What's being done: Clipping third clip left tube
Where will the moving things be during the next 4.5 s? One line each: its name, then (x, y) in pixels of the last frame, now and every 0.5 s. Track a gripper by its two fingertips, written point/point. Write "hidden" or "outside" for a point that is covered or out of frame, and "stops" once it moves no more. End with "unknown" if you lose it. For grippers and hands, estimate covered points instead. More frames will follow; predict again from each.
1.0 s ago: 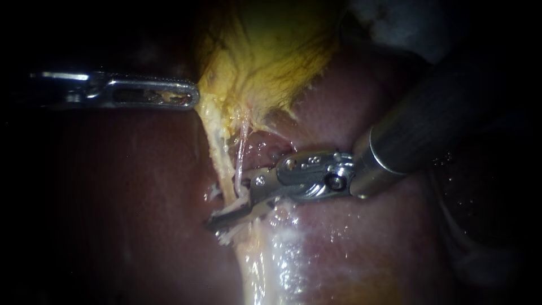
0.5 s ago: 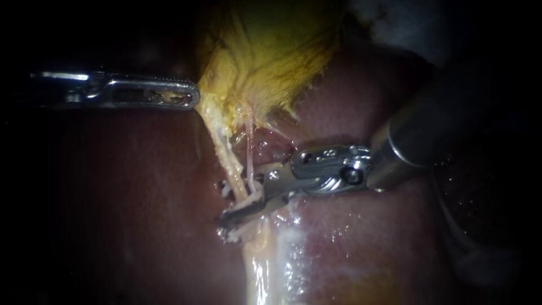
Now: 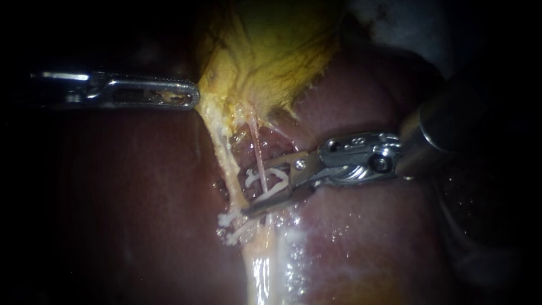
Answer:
white surgical clip: (266, 185) (281, 180) (297, 173) (285, 177) (276, 185) (266, 187) (248, 190) (232, 184) (223, 173) (218, 175)
right gripper: (246, 170)/(243, 213) (261, 165)/(256, 209) (274, 158)/(270, 204) (259, 165)/(261, 208) (251, 176)/(254, 215) (241, 181)/(245, 214) (222, 184)/(227, 214) (205, 180)/(210, 207) (194, 172)/(198, 194) (189, 177)/(194, 195)

